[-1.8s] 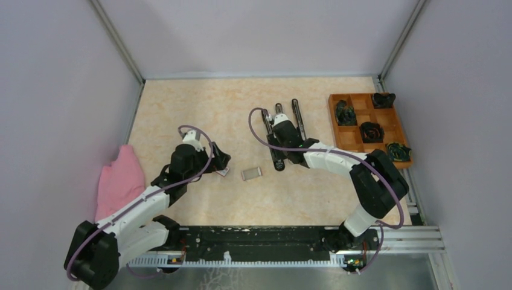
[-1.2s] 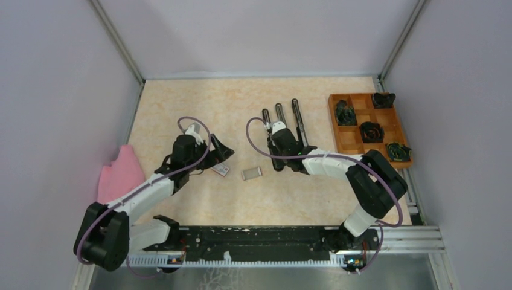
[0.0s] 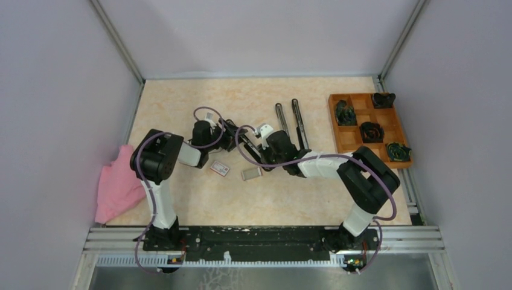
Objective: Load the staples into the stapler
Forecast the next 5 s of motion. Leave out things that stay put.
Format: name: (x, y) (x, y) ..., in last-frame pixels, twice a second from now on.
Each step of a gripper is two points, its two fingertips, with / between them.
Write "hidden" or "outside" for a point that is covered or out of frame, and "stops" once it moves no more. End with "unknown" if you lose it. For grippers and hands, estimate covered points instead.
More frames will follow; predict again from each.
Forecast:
black stapler: (249, 145) (248, 143) (249, 143) (253, 147) (255, 153) (256, 154) (257, 156) (257, 156) (256, 156) stops
robot's left gripper: (241, 139)/(246, 130) (236, 126)/(239, 121) (239, 122)/(243, 121) (245, 127)/(253, 128) (245, 133)/(257, 137) (246, 137)/(260, 143) (243, 142)/(260, 148) (238, 144)/(257, 148) (212, 147)/(230, 144) (205, 153)/(224, 150) (204, 154)/(223, 151)
robot's right gripper: (262, 160)/(264, 158) (261, 158)/(263, 157) (261, 159)/(263, 157) (261, 159)/(264, 157) (261, 159)/(263, 156) (260, 158)/(263, 156) (259, 158)/(261, 155) (259, 158)/(262, 156) (260, 162)/(267, 155) (254, 154)/(260, 147) (258, 158)/(262, 154)

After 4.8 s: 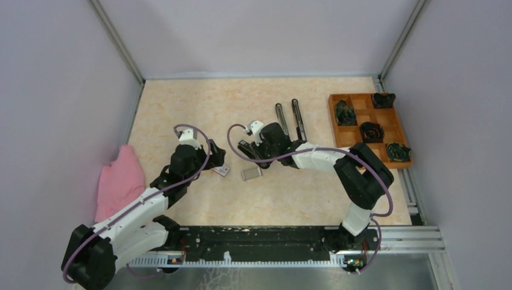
black stapler: (254, 155) (253, 154) (243, 150) (234, 152) (230, 155) stops
grey and black stapler: (286, 134) (286, 134) (286, 134) (286, 134) (286, 134) (286, 134) (286, 134) (276, 136) (263, 139) (258, 137) (257, 136)
robot's left gripper: (204, 153)/(224, 150) (203, 153)/(223, 151) (199, 153)/(218, 149) (194, 153)/(213, 147) (205, 150)/(223, 145) (226, 139)/(243, 134) (241, 135)/(257, 129) (246, 134)/(259, 126) (251, 137)/(260, 127) (249, 130)/(255, 121) (246, 123)/(251, 118)
robot's right gripper: (257, 158)/(261, 154) (258, 160)/(262, 156) (249, 155)/(253, 151) (232, 160)/(238, 155) (262, 145)/(273, 139) (286, 147)/(297, 143) (287, 151)/(296, 148) (282, 151)/(284, 149) (269, 152)/(272, 151) stops

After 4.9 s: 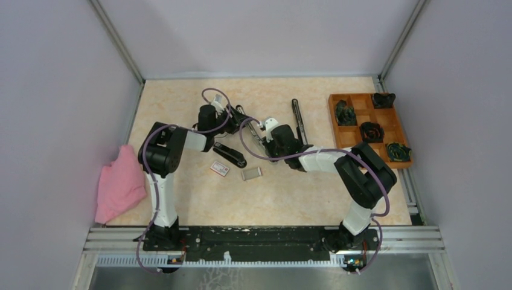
grey and black stapler: (257, 135) (257, 137) (259, 140) (260, 143) (261, 147) (262, 149) (262, 150) (260, 151) (250, 145) (248, 144) (246, 144)
robot's left gripper: (247, 123)/(251, 118) (244, 117)/(251, 116) (250, 121)/(260, 124) (251, 127)/(263, 131) (249, 128)/(264, 133) (247, 134)/(264, 139) (244, 136)/(263, 141) (241, 135)/(259, 137) (214, 145)/(232, 142) (203, 151)/(222, 148) (202, 151)/(221, 148)
robot's right gripper: (266, 152)/(269, 151) (265, 153)/(267, 151) (265, 153)/(267, 151) (263, 152)/(265, 151) (261, 152)/(263, 150) (258, 151)/(260, 149) (257, 151)/(259, 149) (256, 155)/(262, 149) (255, 148)/(262, 140) (250, 150)/(257, 144) (252, 153)/(256, 148)

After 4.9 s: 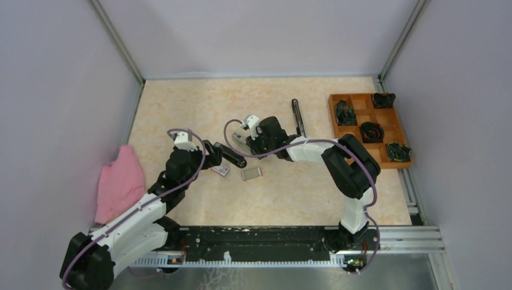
black stapler: (230, 155) (230, 155) (226, 157) (216, 165) stops
grey and black stapler: (246, 144) (244, 145) (235, 148) (220, 155) stops
black stapler: (301, 129) (301, 129) (301, 129) (301, 129) (301, 129) (301, 129) (300, 129) (286, 133) (271, 138) (262, 141) (255, 142)
small white and red staple box: (220, 168) (220, 168) (218, 170) (211, 175) stops
robot's left gripper: (202, 151)/(221, 148) (202, 151)/(221, 148) (199, 152)/(218, 147) (194, 153)/(212, 145) (201, 148)/(219, 141) (218, 144)/(235, 139) (230, 139)/(247, 135) (239, 137)/(255, 131) (246, 135)/(258, 125) (248, 138)/(257, 127) (247, 133)/(252, 124)
robot's right gripper: (252, 153)/(256, 148) (251, 153)/(255, 149) (237, 157)/(241, 153) (226, 165)/(232, 159) (246, 150)/(259, 141) (292, 141)/(307, 138) (300, 145)/(311, 144) (298, 148)/(301, 148) (277, 155)/(279, 154) (272, 157)/(274, 156) (267, 157)/(270, 155)

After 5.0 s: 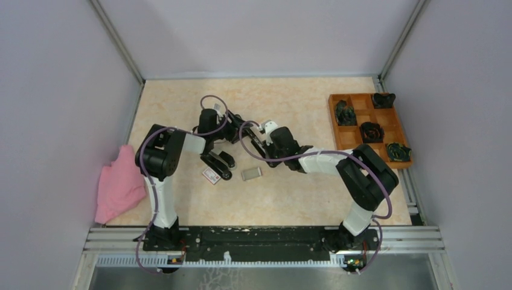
black stapler: (254, 142) (252, 140) (251, 142) (253, 146) (254, 148) (255, 149) (255, 149) (255, 150) (254, 152) (248, 148) (246, 148)
robot's left gripper: (246, 132)/(251, 124) (243, 122)/(247, 117) (241, 118)/(247, 118) (243, 126)/(251, 128) (243, 131)/(254, 135) (244, 132)/(257, 137) (241, 132)/(258, 138) (236, 137)/(256, 140) (224, 138)/(243, 136) (203, 154)/(220, 147) (203, 158)/(220, 150)
robot's right gripper: (267, 157)/(270, 155) (265, 158)/(268, 156) (261, 158)/(263, 156) (259, 159)/(261, 157) (258, 156)/(260, 153) (255, 153)/(257, 151) (252, 150)/(254, 148) (252, 150)/(254, 148) (253, 156)/(257, 151) (250, 149)/(257, 142) (250, 152)/(254, 148)

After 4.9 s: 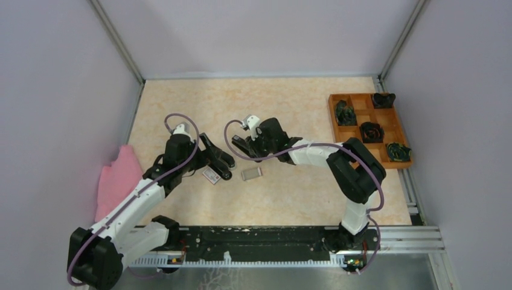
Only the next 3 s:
robot's left gripper: (203, 158)/(220, 150) (203, 158)/(220, 150) (203, 158)/(220, 150) (198, 153)/(215, 145) (179, 147)/(198, 140) (156, 157)/(177, 150) (158, 161)/(178, 154)
robot's right gripper: (251, 152)/(254, 148) (249, 152)/(253, 148) (249, 152)/(252, 148) (240, 152)/(245, 147) (271, 127)/(288, 121) (325, 136)/(353, 137) (334, 145)/(362, 147)

